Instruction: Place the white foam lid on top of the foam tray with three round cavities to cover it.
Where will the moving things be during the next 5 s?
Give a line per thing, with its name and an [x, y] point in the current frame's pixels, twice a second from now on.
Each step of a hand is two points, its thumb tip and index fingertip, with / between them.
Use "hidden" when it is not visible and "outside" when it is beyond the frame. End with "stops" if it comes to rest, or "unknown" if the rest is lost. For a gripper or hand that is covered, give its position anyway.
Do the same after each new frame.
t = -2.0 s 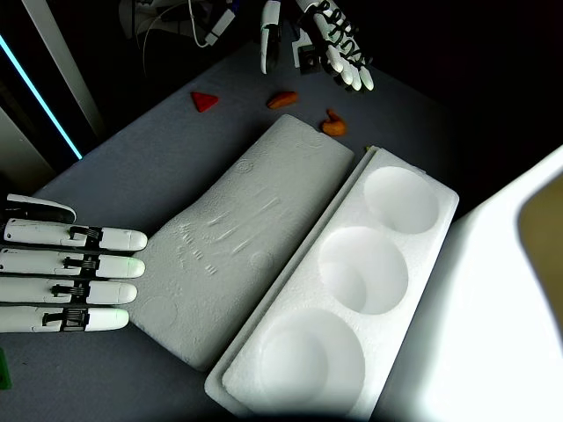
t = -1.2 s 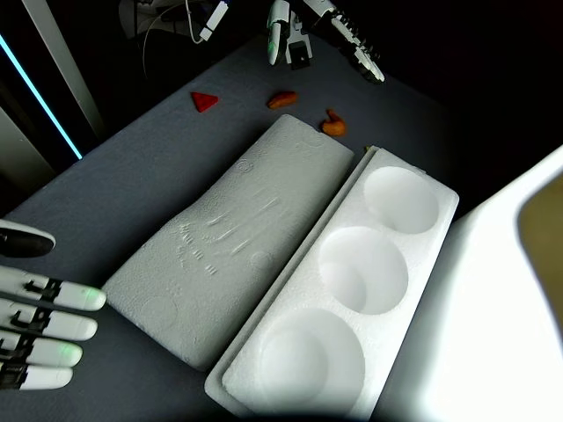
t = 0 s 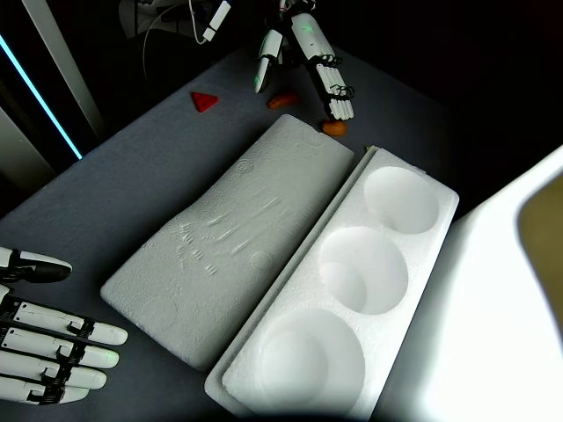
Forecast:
white foam lid: [234, 239] [234, 239] [234, 239] [232, 244] [230, 239] [220, 226] [230, 225] [269, 243] [308, 252] [340, 269] [349, 272]
left robot hand: [71, 269]/[127, 337] [88, 276]/[141, 345] [99, 284]/[150, 355] [107, 285]/[161, 358] [101, 278]/[156, 350] [75, 257]/[131, 339] [74, 259]/[124, 356] [116, 276]/[172, 397] [149, 299]/[213, 420] [187, 323]/[254, 420] [203, 336]/[269, 420]
right robot hand: [258, 92]/[337, 119] [260, 105]/[337, 128] [261, 113]/[337, 137] [259, 119]/[337, 142] [262, 114]/[335, 136] [257, 90]/[336, 108] [270, 71]/[364, 76] [295, 78]/[399, 76] [321, 85]/[438, 77] [335, 105]/[451, 103] [349, 118]/[460, 118]

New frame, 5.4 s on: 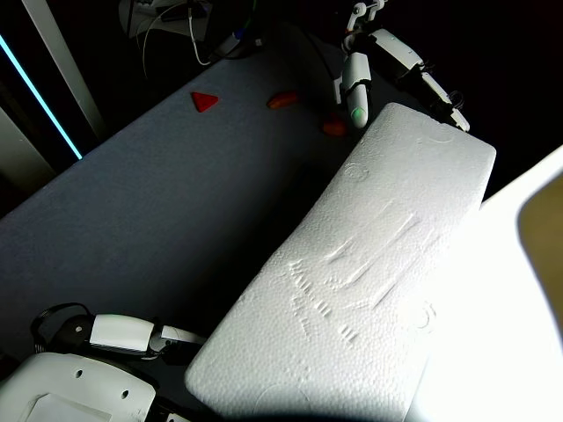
white foam lid: [357, 274] [358, 274] [358, 273] [354, 272] [350, 271] stops
left robot hand: [216, 345]/[281, 420] [217, 342]/[282, 420] [218, 338]/[283, 420] [213, 338]/[278, 420] [209, 337]/[273, 420] [204, 337]/[266, 420] [200, 340]/[257, 420] [199, 341]/[252, 420] [205, 337]/[263, 420] [207, 338]/[270, 420] [194, 343]/[261, 420]
right robot hand: [360, 127]/[466, 131] [355, 130]/[464, 131] [351, 133]/[463, 131] [347, 134]/[449, 126] [343, 135]/[435, 120] [340, 136]/[424, 116] [340, 135]/[426, 115] [340, 136]/[428, 115] [342, 136]/[427, 115] [342, 136]/[426, 116] [337, 139]/[417, 120]

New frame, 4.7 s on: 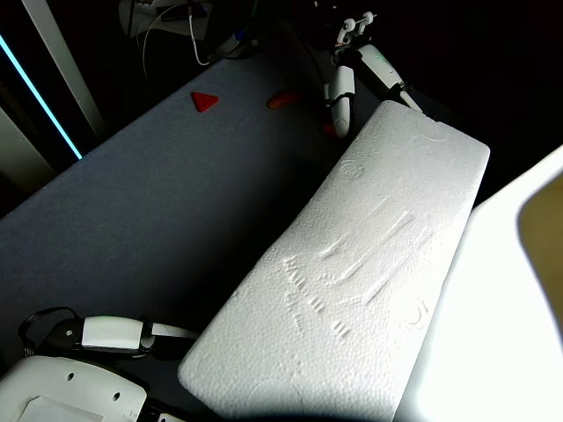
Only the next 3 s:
left robot hand: [206, 339]/[270, 420] [186, 345]/[255, 420] [144, 352]/[204, 420] [100, 339]/[153, 398] [50, 247]/[104, 279] [50, 221]/[110, 248] [63, 211]/[131, 238]
right robot hand: [342, 137]/[425, 116] [334, 141]/[412, 122] [337, 115]/[427, 108] [330, 87]/[432, 89] [284, 52]/[390, 50] [258, 59]/[352, 68] [238, 76]/[316, 100]

